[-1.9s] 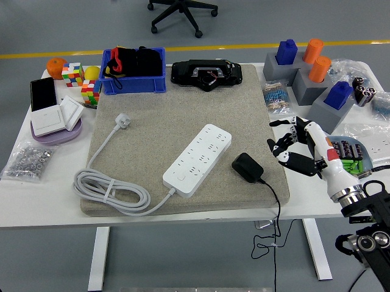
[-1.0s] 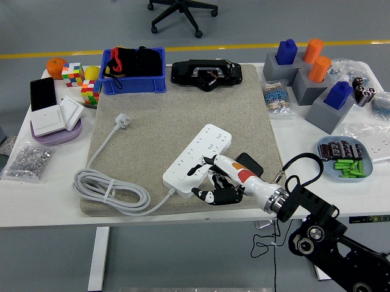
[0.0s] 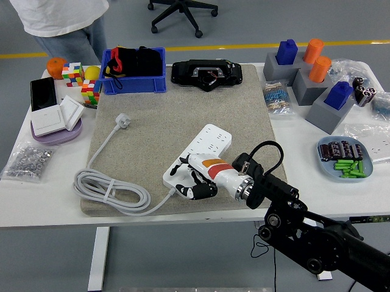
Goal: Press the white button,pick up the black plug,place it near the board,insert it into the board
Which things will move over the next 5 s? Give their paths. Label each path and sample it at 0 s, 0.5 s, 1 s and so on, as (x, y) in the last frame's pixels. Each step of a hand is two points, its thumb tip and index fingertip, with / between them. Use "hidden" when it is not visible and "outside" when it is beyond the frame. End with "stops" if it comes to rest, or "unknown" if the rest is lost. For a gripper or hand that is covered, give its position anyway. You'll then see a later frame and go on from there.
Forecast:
robot hand: (177, 186)/(171, 174) (184, 186)/(179, 176) (185, 186)/(180, 176) (185, 186)/(180, 177) (181, 172)/(175, 161) (200, 145)/(196, 132) (233, 155)/(235, 125) (252, 169)/(260, 133) (254, 177)/(262, 146) (246, 178)/(256, 151) (243, 178)/(254, 153)
human hand on the left: outside (50, 57)/(47, 63) (100, 15)/(96, 16) (129, 10)/(125, 13) (99, 18)/(98, 25) (151, 128)/(149, 143) (166, 156)/(166, 170) (168, 161)/(173, 175) (166, 158)/(174, 175) stops
human hand on the right: outside (185, 30)/(194, 37) (199, 119)/(236, 138) (200, 130)/(229, 147) (221, 102)/(243, 115) (249, 49)/(257, 50) outside outside outside outside outside

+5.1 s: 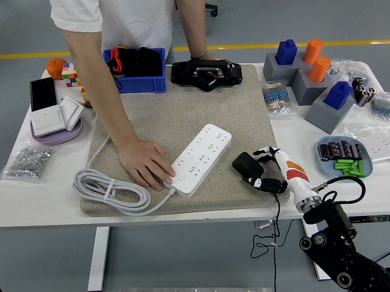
black plug: (248, 167) (248, 165) (247, 162) (234, 148) (216, 146) (214, 144) (220, 145) stops
robot hand: (243, 178)/(253, 154) (242, 178)/(251, 155) (242, 174)/(249, 153) (230, 161)/(237, 137) (211, 158)/(218, 135) (210, 156)/(217, 134) (216, 156)/(222, 134) (218, 156)/(224, 134) (216, 156)/(223, 134) stops

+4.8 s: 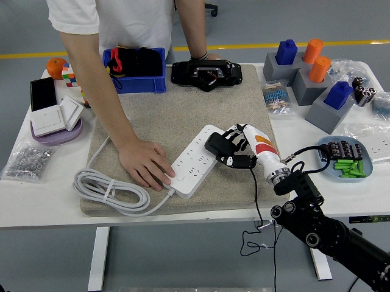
robot hand: (216, 158)/(222, 136) (215, 159)/(220, 134) (213, 159)/(219, 132) (209, 156)/(216, 129) (201, 154)/(210, 121) (208, 168)/(214, 132) (206, 177)/(215, 140) (204, 179)/(215, 142) (197, 180)/(203, 145) (189, 180)/(193, 145) (186, 179)/(188, 144)

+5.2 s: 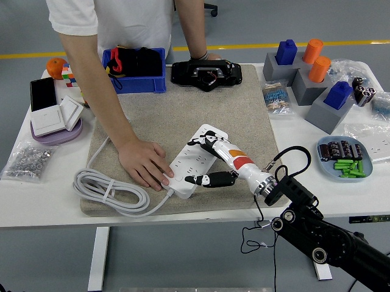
robot hand: (185, 179)/(188, 144) (176, 182)/(176, 146) (181, 172)/(182, 135) (219, 158)/(226, 124) (258, 157)/(269, 128) (288, 155)/(304, 129) (307, 148)/(325, 123) (311, 146)/(330, 121) (313, 146)/(333, 122) (317, 143)/(338, 120) (317, 144)/(337, 123)
human hand on the left: (165, 157)/(172, 176) (165, 157)/(172, 176) (160, 145)/(167, 165) (140, 88)/(140, 108) (147, 37)/(144, 49) (122, 12)/(118, 18) outside outside outside outside outside

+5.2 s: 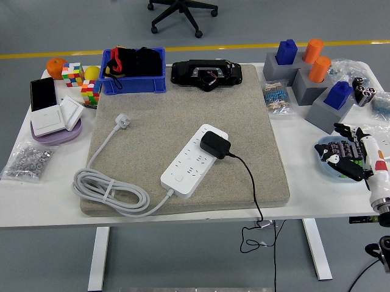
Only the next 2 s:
robot hand: (316, 146)/(335, 125) (315, 147)/(331, 129) (312, 147)/(325, 130) (312, 146)/(325, 129) (316, 145)/(328, 129)

